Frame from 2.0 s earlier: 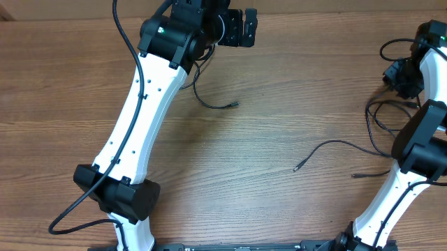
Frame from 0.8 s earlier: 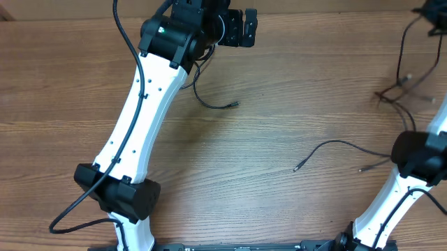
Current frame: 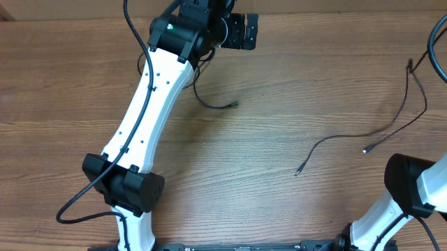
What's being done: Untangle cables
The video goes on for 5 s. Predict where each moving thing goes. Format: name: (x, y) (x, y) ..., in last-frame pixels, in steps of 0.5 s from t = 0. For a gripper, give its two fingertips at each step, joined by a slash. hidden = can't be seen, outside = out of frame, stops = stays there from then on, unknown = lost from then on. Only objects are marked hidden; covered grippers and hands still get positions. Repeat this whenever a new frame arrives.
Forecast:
black cable with slim plugs: (374, 115) (367, 114) (372, 110) (372, 111) (373, 112) (374, 113) (374, 113) (374, 113) (374, 113) (376, 111) (393, 91)
black cable with chunky plug: (414, 94) (416, 98) (418, 105) stops
robot's left gripper: (218, 27)/(255, 29) (218, 25)/(256, 27) (220, 16)/(258, 18) (220, 16)/(259, 18) (220, 17)/(258, 18) (219, 24)/(256, 26) (216, 34)/(253, 36) (212, 32)/(249, 34) stops
robot's right gripper: outside outside outside (445, 31)/outside (426, 61)/outside (372, 89)/(397, 112) (308, 101)/(339, 114) (337, 100)/(373, 119) (316, 137)/(338, 160) (328, 146)/(328, 146) (356, 46)/(356, 46)

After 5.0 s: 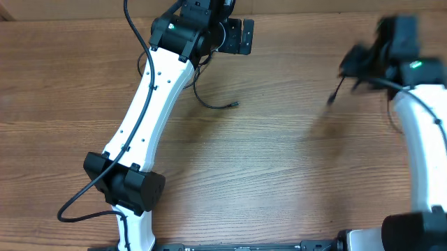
black cable with slim plugs: (393, 91) (365, 66) (355, 59) (377, 64) (385, 70) stops
black cable with chunky plug: (420, 107) (392, 79) (381, 77) (384, 77) stops
robot's right gripper: (356, 46)/(356, 46) outside outside outside (421, 31)/outside (378, 71)/(400, 97) (369, 96)/(395, 123) (357, 103)/(363, 135) (358, 84)/(356, 115) (364, 65)/(364, 95) (359, 76)/(360, 106)

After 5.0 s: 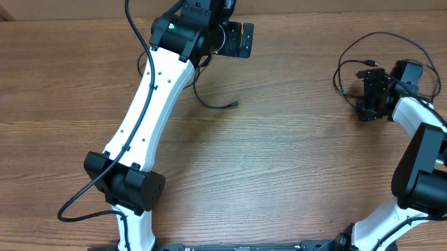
black cable with chunky plug: (386, 79) (386, 79) (402, 65) (419, 50) (365, 20) (330, 31) hidden (441, 65) (444, 81) (439, 92) (434, 104)
robot's right gripper: (359, 76)/(360, 106) (358, 81)/(359, 100) (354, 97)/(354, 97) (381, 26)/(381, 26) outside outside outside outside outside outside outside

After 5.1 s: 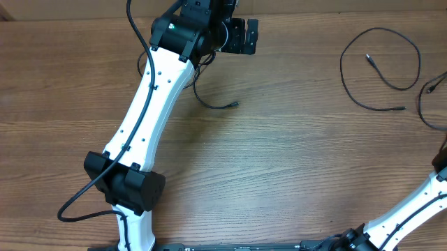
black cable with chunky plug: (433, 106) (444, 106) (444, 106) (444, 99) (444, 89) (444, 89) (444, 89) hidden hidden hidden (444, 89)
robot's left gripper: (219, 33)/(256, 36) (221, 31)/(258, 33) (222, 31)/(259, 33) (222, 31)/(259, 33) (222, 31)/(259, 34) (222, 31)/(259, 34) (179, 47)/(221, 50) (161, 121)/(201, 116) (138, 90)/(172, 85) (168, 90)/(195, 95) (170, 68)/(199, 75)
robot's right gripper: outside outside outside outside outside outside (386, 28)/(408, 47) (362, 41)/(390, 57) (358, 49)/(385, 66) (324, 52)/(352, 65) (315, 54)/(344, 65)

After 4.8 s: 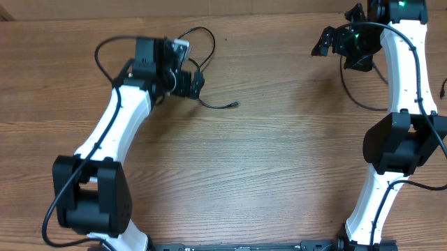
kinked black cable with silver tips: (187, 68) (187, 68) (187, 68) (187, 68) (195, 59) (206, 45) (279, 35) (274, 68) (274, 66) (274, 63) (279, 63)
robot's left gripper: (172, 74)/(202, 81) (171, 75)/(199, 81) (190, 68)/(218, 79) (187, 78)/(210, 86) (204, 72)/(204, 72) outside outside outside outside outside outside
robot's right gripper: (315, 54)/(344, 65) (316, 54)/(345, 65) (317, 54)/(347, 64) (319, 56)/(349, 66) (319, 55)/(349, 65) (319, 53)/(349, 63) (311, 16)/(329, 30) outside outside outside outside

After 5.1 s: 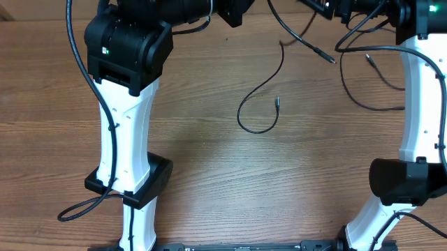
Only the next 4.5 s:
kinked black cable with silver tips: (281, 63) (277, 64) (314, 70) (364, 78) (399, 109) (405, 162) (399, 169) (393, 176) (386, 168) (382, 171)
robot's right gripper: outside outside outside outside outside outside (441, 152)/(441, 152) (434, 142)/(434, 142) (399, 130)/(399, 130) (387, 139)/(387, 139)

